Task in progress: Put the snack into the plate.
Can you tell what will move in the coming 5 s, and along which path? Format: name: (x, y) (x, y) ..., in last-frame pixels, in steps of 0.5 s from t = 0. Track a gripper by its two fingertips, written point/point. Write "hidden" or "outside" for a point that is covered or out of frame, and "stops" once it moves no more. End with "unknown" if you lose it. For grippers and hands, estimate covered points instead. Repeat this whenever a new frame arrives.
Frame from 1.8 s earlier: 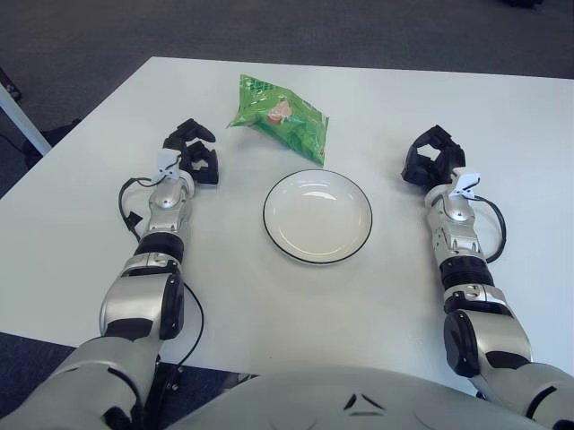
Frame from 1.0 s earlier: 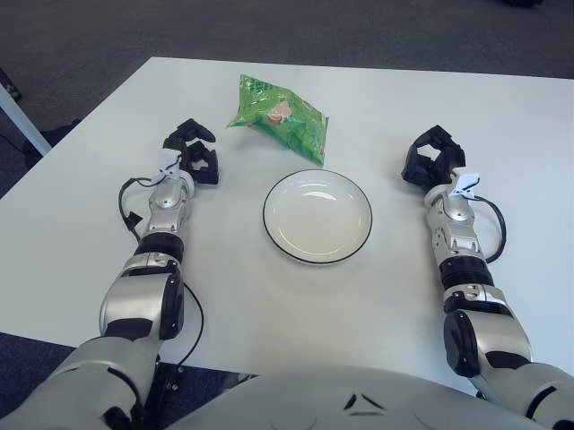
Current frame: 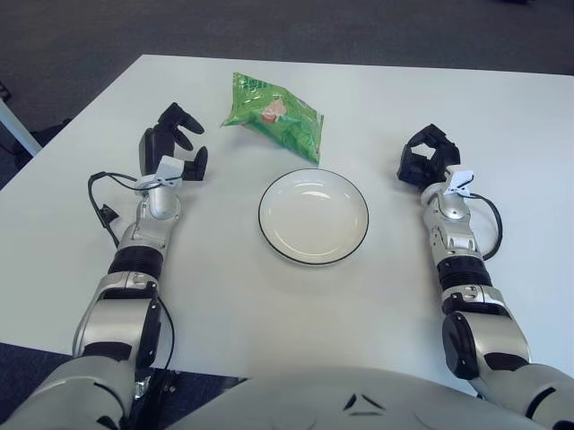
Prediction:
left gripper: (204, 148)/(203, 132) (215, 146)/(209, 104) (226, 144)/(215, 77) (238, 142)/(222, 49) (254, 133)/(269, 42) (265, 131)/(306, 59) (267, 138)/(323, 78) (264, 156)/(323, 103) (264, 164)/(318, 114) (269, 155)/(318, 98) (277, 142)/(321, 75)

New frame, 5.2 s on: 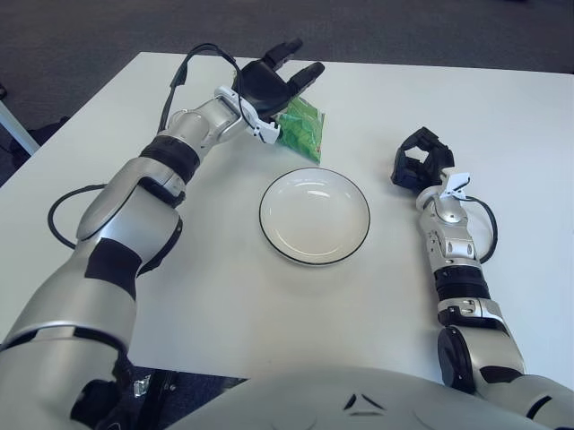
green snack bag: (279, 114) (283, 112) (283, 111) (284, 111) (285, 112) (283, 116) (278, 121) (275, 119) (280, 104) (295, 81) (310, 80)
left gripper: (280, 136)/(323, 65) (281, 131)/(320, 57) (274, 137)/(314, 73) (274, 143)/(309, 81) (275, 150)/(304, 91) (274, 147)/(297, 96) (269, 136)/(288, 102) (266, 125)/(282, 99) (265, 105)/(283, 82) (271, 87)/(293, 57) (280, 91)/(306, 50)

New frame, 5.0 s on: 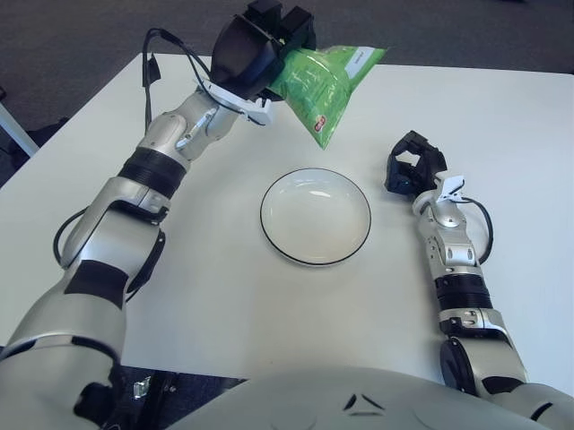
green snack bag: (310, 80) (319, 128) (319, 164) (316, 190) (319, 211) (322, 214) (324, 214) (326, 211) stops
white plate with dark rim: (317, 216) (317, 216) (317, 216) (317, 216) (317, 216) (320, 215) (323, 213) (326, 211) stops
left gripper: (280, 91)/(306, 50) (289, 133)/(318, 98) (286, 159)/(321, 133) (284, 182)/(322, 160) (289, 204)/(331, 184) (291, 210)/(336, 191) (291, 218)/(340, 194) (290, 227)/(343, 194) (276, 231)/(350, 195) (257, 228)/(351, 184) (248, 214)/(348, 154)

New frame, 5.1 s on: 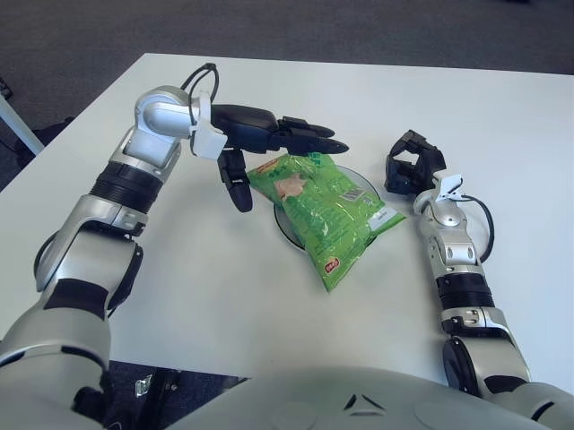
left gripper: (247, 211)/(348, 148) (247, 185)/(326, 104) (236, 167)/(293, 104) (226, 148)/(261, 104) (215, 130)/(229, 104) (211, 144)/(219, 134) (204, 144)/(208, 135) (198, 142)/(199, 134) (209, 145)/(211, 136) (222, 149)/(226, 138) (230, 153)/(235, 141)
right gripper: (390, 157)/(393, 153) (390, 157)/(393, 153) (391, 157)/(394, 154) (392, 158)/(395, 154) (393, 159)/(396, 155) (393, 160)/(396, 156) (396, 161)/(398, 157) (400, 162)/(403, 159) (399, 162)/(402, 158) (399, 161)/(401, 157) (406, 158)/(409, 156)

